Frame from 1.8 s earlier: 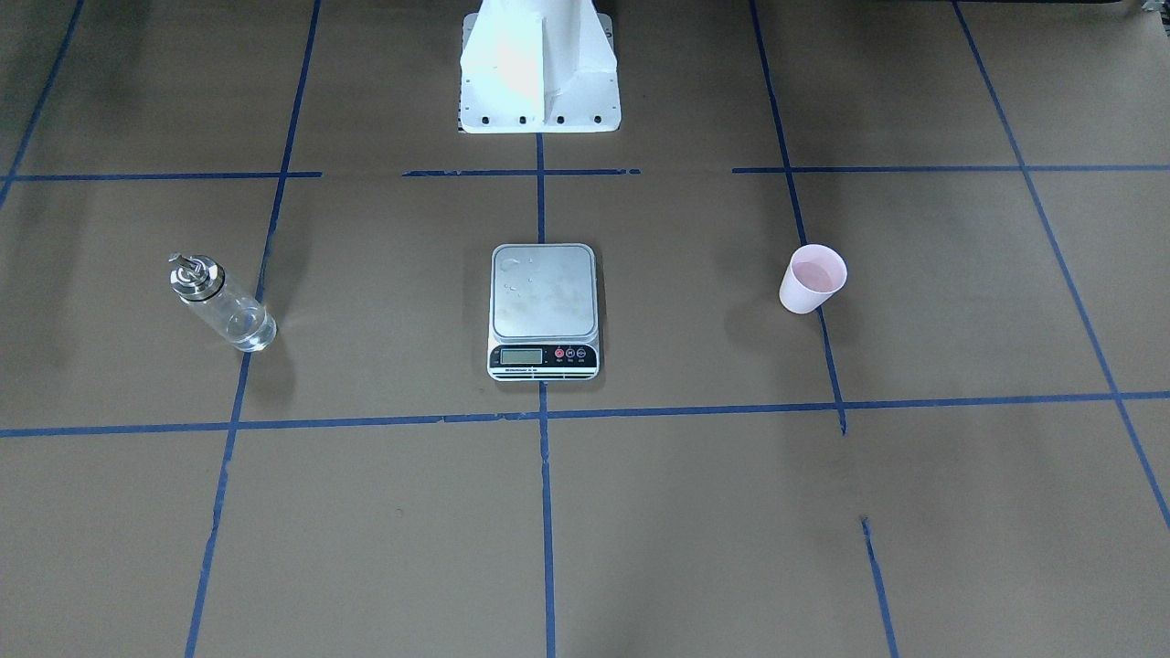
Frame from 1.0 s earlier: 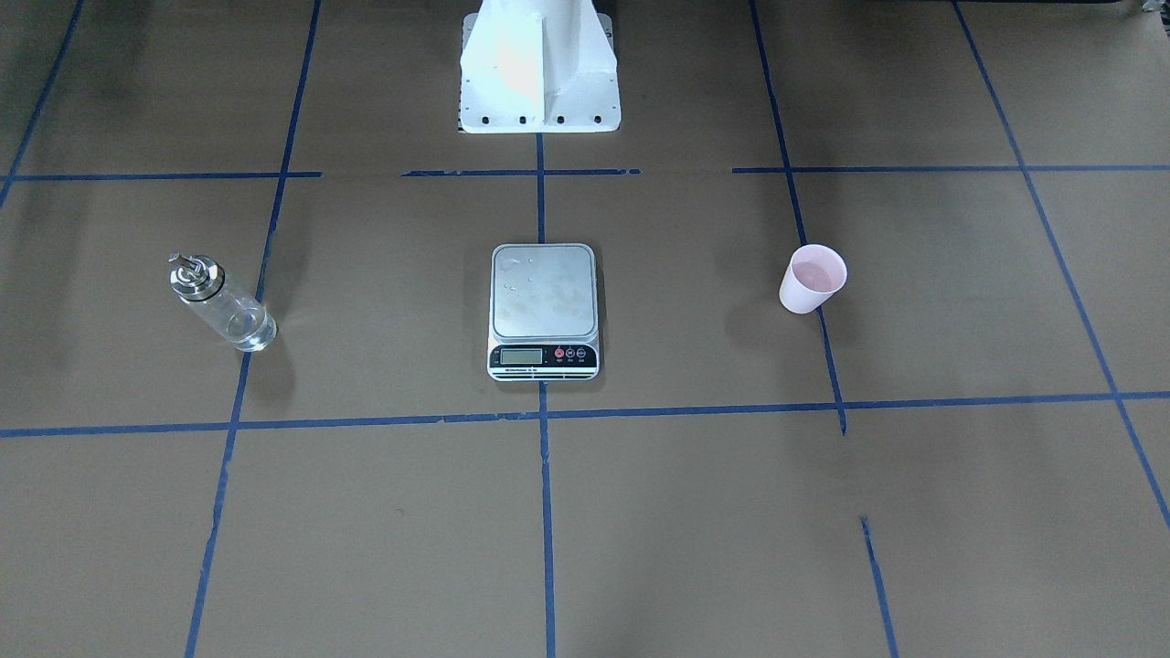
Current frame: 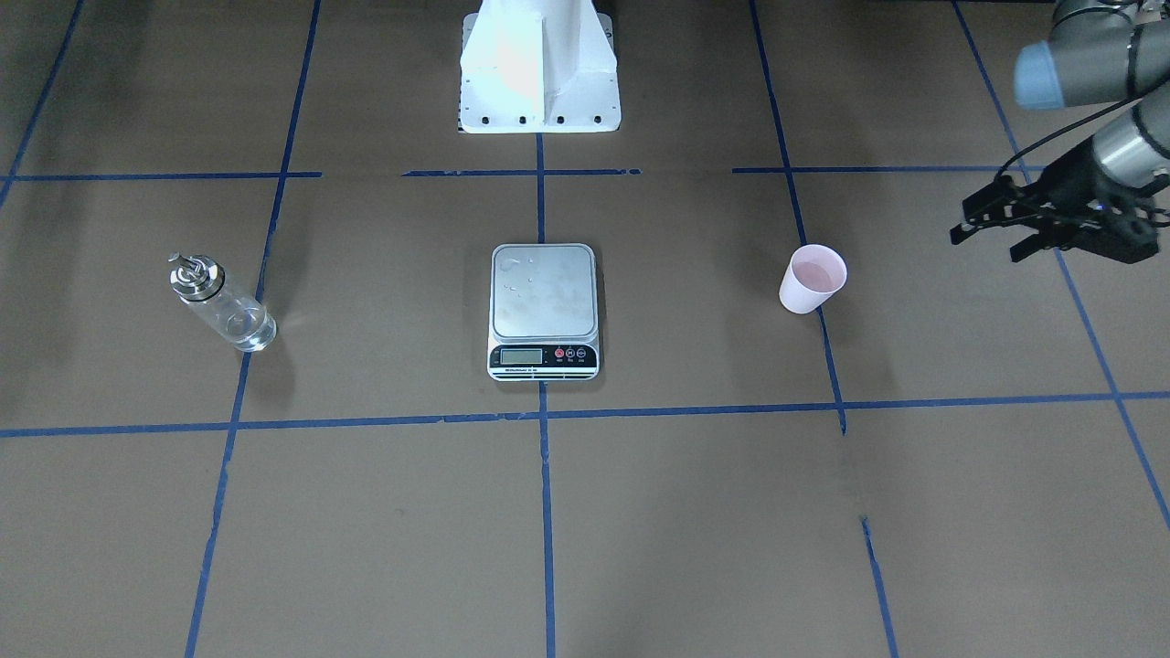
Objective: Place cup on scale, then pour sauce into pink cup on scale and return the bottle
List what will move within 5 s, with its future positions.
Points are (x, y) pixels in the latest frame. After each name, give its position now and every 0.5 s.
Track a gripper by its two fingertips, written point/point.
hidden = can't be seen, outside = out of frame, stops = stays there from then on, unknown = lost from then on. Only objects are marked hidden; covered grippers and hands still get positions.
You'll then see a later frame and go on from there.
pink cup: (812, 280) (812, 280) (812, 278) (814, 276) (815, 274) (742, 267) (657, 258) (609, 258) (566, 258) (541, 261) (542, 267)
robot's left gripper: (1002, 260)/(945, 243) (925, 273)/(867, 262) (888, 278)/(830, 269) (874, 276)/(820, 268) (855, 279)/(826, 275) (823, 268)/(821, 268) (688, 257)/(685, 257) (606, 266)/(603, 266) (575, 257)/(572, 257) (567, 253)/(564, 253) (567, 265)/(565, 265)

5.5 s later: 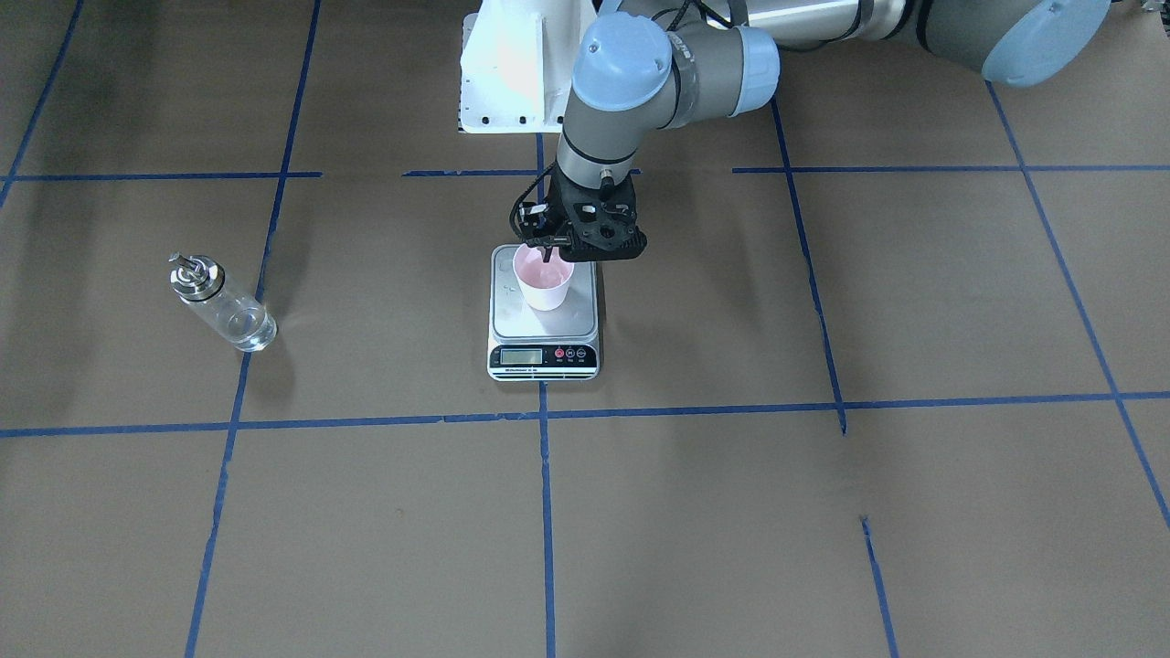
robot's left gripper: (581, 254)/(545, 256) (615, 210)/(570, 206) (658, 195)/(614, 189) (678, 194)/(633, 189) (680, 198)/(636, 194) (680, 199)/(636, 195) (685, 202)/(641, 198) (708, 215)/(665, 215) (728, 226)/(683, 228) (733, 232)/(688, 234) (752, 237)/(707, 239)
robot's right gripper: outside outside (78, 190)/(15, 226) (174, 181)/(118, 217) (221, 201)/(164, 234) (257, 231)/(194, 257) (278, 243)/(212, 261) (274, 261)/(206, 270) (275, 284)/(207, 288) (274, 299)/(206, 301) (277, 305)/(209, 306)

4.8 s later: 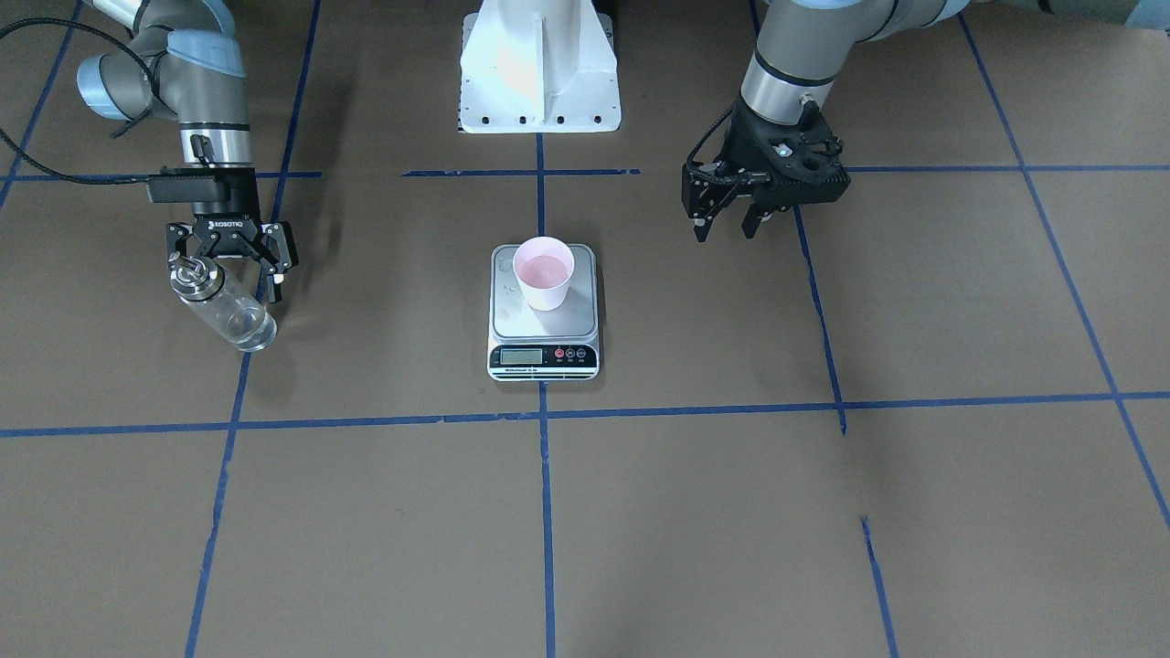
robot's left gripper: (745, 236)/(701, 239) (751, 232)/(709, 233) (720, 222)/(677, 220) (690, 226)/(662, 224) (664, 224)/(663, 224) (666, 221)/(641, 220) (679, 215)/(629, 215) (683, 216)/(633, 218) stops
robot's right gripper: (274, 304)/(207, 305) (279, 306)/(211, 307) (279, 306)/(211, 307) (279, 306)/(211, 307) (279, 306)/(211, 307) (277, 306)/(210, 308) (278, 308)/(210, 309) (284, 313)/(216, 313) (283, 316)/(216, 317) (276, 321)/(214, 321) (261, 329)/(212, 328)

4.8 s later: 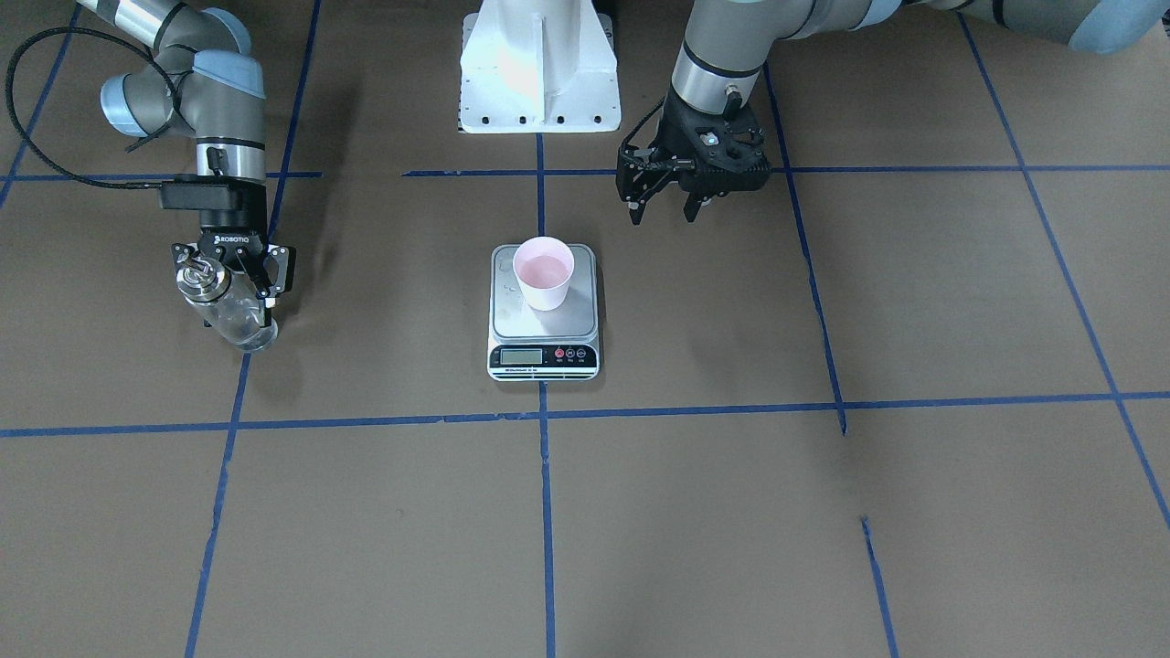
clear glass bottle with metal spout: (229, 303) (245, 300) (261, 297) (277, 294) (339, 294) (363, 288) (379, 280) (391, 270) (402, 259) (412, 251) (420, 245)
robot's left gripper: (685, 219)/(635, 221) (686, 220)/(636, 222) (681, 219)/(635, 221) (675, 222)/(641, 223) (677, 223)/(643, 225) (685, 225)/(650, 227) (691, 224)/(655, 225) (726, 218)/(690, 218) (780, 226)/(743, 225) (789, 227)/(751, 226) (790, 228)/(752, 227)
robot's right gripper: (267, 326)/(210, 325) (266, 328)/(217, 328) (282, 314)/(230, 316) (307, 321)/(253, 321) (354, 323)/(304, 316) (371, 309)/(330, 298) (376, 302)/(342, 292) (388, 293)/(358, 282) (387, 279)/(365, 269) (400, 268)/(383, 259) (404, 264)/(389, 254)

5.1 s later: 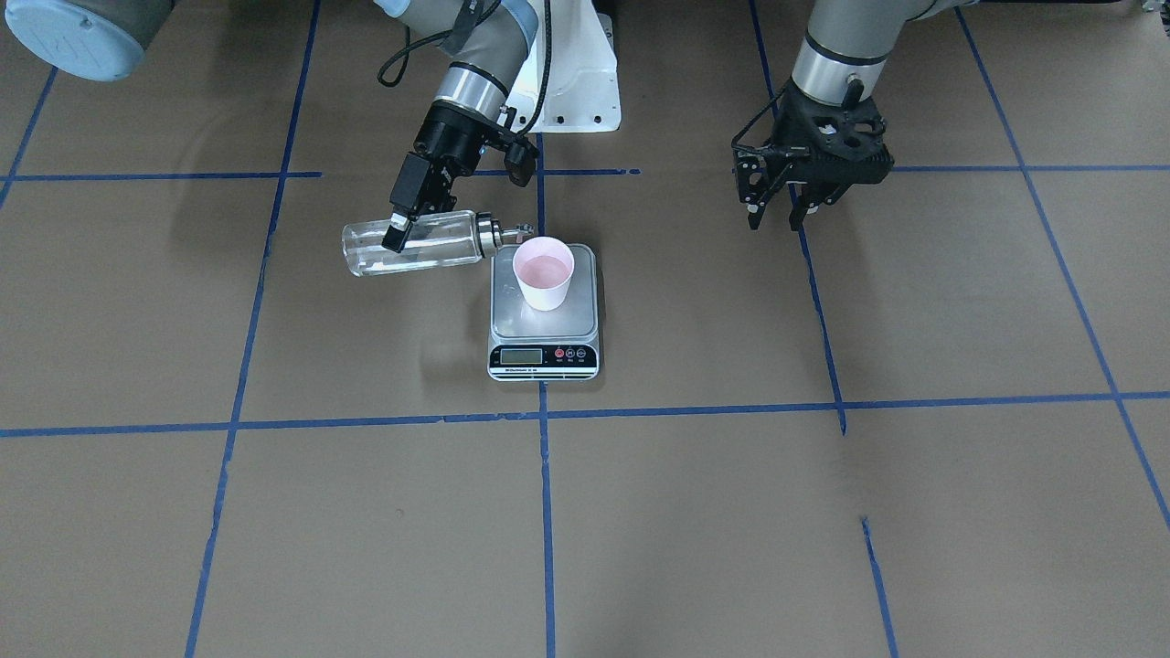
clear glass bottle with metal spout: (422, 243) (425, 246) (425, 248) (423, 251) (421, 254) (415, 255) (409, 257) (405, 256) (401, 251) stops
robot's right gripper: (406, 263)/(391, 254) (407, 263)/(394, 254) (405, 271)/(397, 262) (397, 271)/(395, 263) (392, 270)/(397, 264) (384, 271)/(392, 266) (377, 272)/(386, 269) (375, 273)/(385, 269) (371, 265)/(379, 260) stops

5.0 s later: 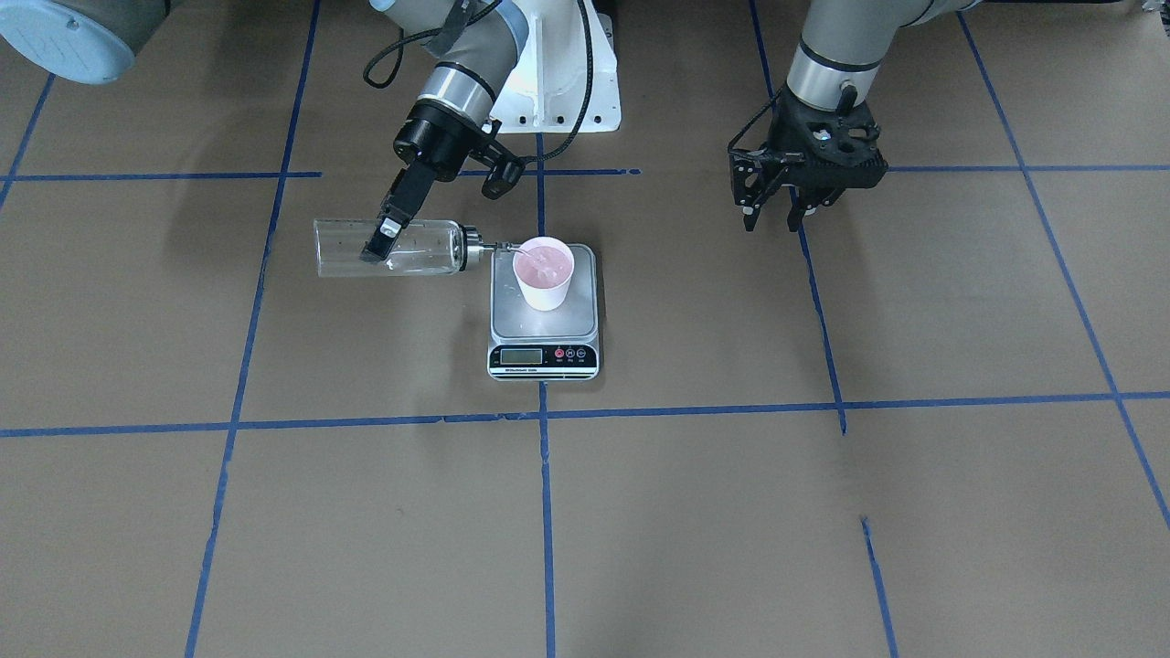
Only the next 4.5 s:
clear glass bottle with metal spout: (397, 249) (386, 244) (378, 244) (368, 251) (323, 269) (288, 283) (252, 296) (237, 302) stops
robot's left gripper: (789, 230)/(748, 229) (789, 230)/(748, 229) (789, 230)/(748, 229) (789, 230)/(749, 229) (791, 232)/(750, 231) (791, 232)/(748, 231) (804, 236)/(757, 234) (814, 237)/(766, 235) stops
robot's right gripper: (367, 266)/(374, 260) (364, 264)/(355, 253) (373, 269)/(339, 255) (377, 281)/(328, 267) (347, 301)/(294, 293) (298, 313)/(249, 306) (277, 332)/(232, 326) (269, 333)/(224, 327) stops

